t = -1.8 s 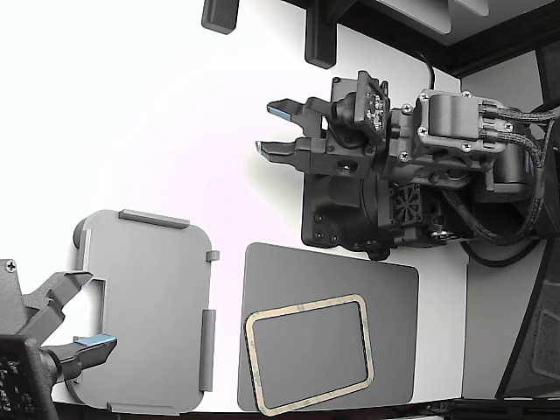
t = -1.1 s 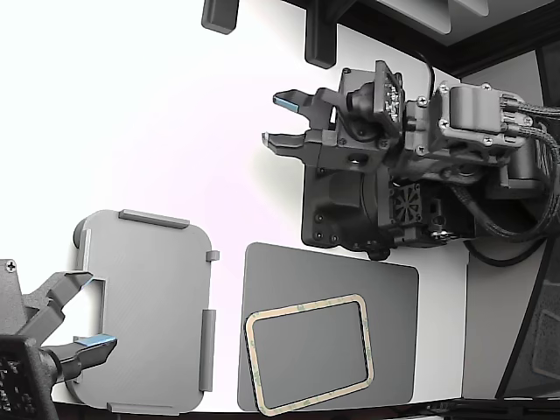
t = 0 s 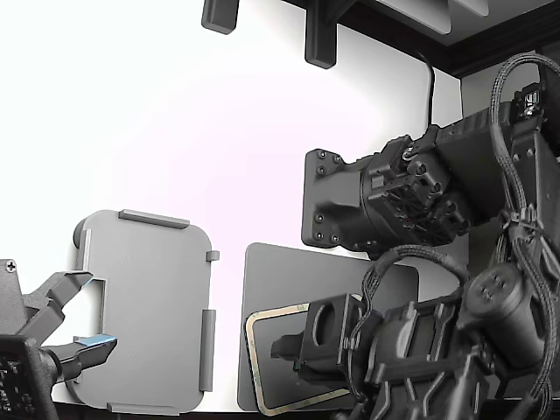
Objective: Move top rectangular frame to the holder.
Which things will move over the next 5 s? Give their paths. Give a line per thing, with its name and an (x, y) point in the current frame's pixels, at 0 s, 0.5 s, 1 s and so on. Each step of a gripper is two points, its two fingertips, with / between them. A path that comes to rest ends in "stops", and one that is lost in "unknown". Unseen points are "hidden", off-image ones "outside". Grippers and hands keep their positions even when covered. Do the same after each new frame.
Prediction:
rectangular frame with tan adhesive border: (311, 352) (311, 352) (311, 352) (311, 352) (311, 352) (311, 352) (311, 357) (313, 365) (299, 380) (249, 371) (182, 324)
right gripper: (271, 354)/(296, 376) (262, 381)/(283, 402) (257, 387)/(278, 405) (252, 392)/(273, 409) (251, 391)/(267, 403) (254, 390)/(262, 396) (255, 387)/(261, 392) (257, 383)/(262, 388) (251, 354)/(257, 362) (223, 280)/(226, 291) (176, 220)/(177, 230)

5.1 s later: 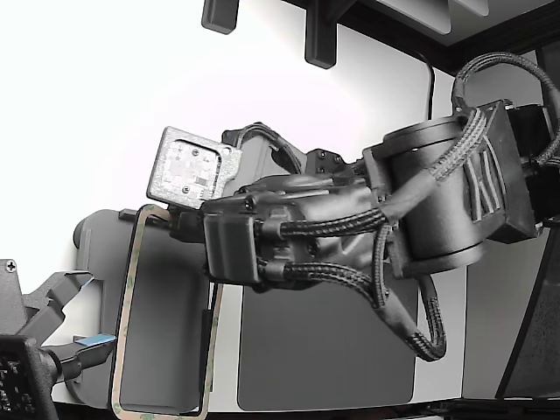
rectangular frame with tan adhesive border: (171, 318) (157, 317) (155, 315) (155, 313) (154, 312) (153, 313) (152, 313) (150, 313) stops
right gripper: (166, 215)/(168, 225) (147, 217)/(148, 226) (140, 219)/(141, 228) (138, 218)/(139, 226) (135, 219)/(136, 228) (132, 220)/(133, 230) (130, 220)/(130, 231) (136, 197)/(133, 215) (149, 159)/(141, 186) (180, 137)/(171, 169) (225, 123)/(215, 159)

